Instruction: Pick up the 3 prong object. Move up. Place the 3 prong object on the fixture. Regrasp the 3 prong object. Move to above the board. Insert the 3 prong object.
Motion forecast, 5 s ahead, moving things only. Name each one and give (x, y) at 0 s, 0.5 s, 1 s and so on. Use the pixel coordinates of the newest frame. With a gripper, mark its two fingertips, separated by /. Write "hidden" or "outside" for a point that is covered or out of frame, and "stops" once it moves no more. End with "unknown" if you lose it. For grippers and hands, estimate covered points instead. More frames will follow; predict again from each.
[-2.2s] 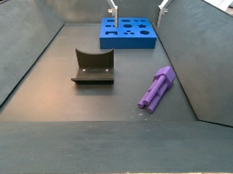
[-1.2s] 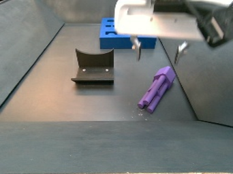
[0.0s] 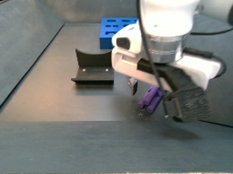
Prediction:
purple three-prong object: (158, 88) (157, 88) (156, 88) (153, 88) (154, 81) (157, 67) (155, 53) (149, 36) (140, 22) (118, 17) (102, 17)
gripper: (135, 94)/(164, 106) (133, 97)/(161, 109) (141, 101)/(153, 106) (138, 100)/(150, 106) (139, 94)/(151, 100) (140, 83)/(154, 89) (143, 66)/(158, 72) (147, 46)/(165, 51) (126, 33)/(142, 36) (108, 29)/(123, 30) (93, 28)/(108, 29)

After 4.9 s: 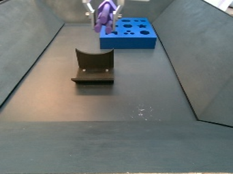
purple three-prong object: (105, 17) (95, 13) (92, 9) (93, 18) (94, 34) (95, 51) stops
gripper: (96, 28)/(110, 29) (84, 25)/(100, 26) (85, 23)/(100, 23) (87, 32)/(101, 31) (89, 54)/(101, 54) (89, 71)/(100, 71) (80, 70)/(106, 70) (76, 54)/(105, 54) (73, 34)/(103, 33) outside outside

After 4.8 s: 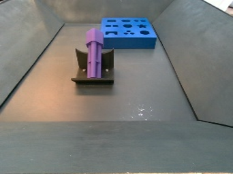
purple three-prong object: (94, 52) (94, 52) (94, 52) (94, 52) (94, 52) (94, 52) (94, 52) (94, 52) (94, 52) (92, 43) (89, 28)
gripper: outside outside outside outside outside outside (78, 12)/(108, 10) (81, 34)/(108, 32) (83, 48)/(108, 47) (90, 49)/(101, 48) (86, 32)/(98, 32)

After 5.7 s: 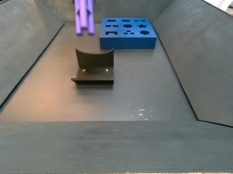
purple three-prong object: (84, 7) hidden hidden hidden hidden hidden hidden (130, 0) (128, 1) (127, 4) (127, 8)
gripper: (78, 3)/(92, 3) outside outside outside outside outside outside outside outside outside outside/(133, 2)

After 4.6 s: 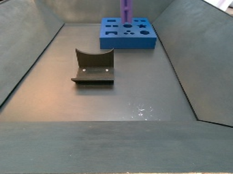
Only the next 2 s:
purple three-prong object: (126, 5) (128, 8) (129, 12) (130, 14) (128, 18)
gripper: outside (127, 0)/(133, 2) (129, 2)/(135, 5) (132, 3)/(138, 5) (128, 11)/(134, 13)

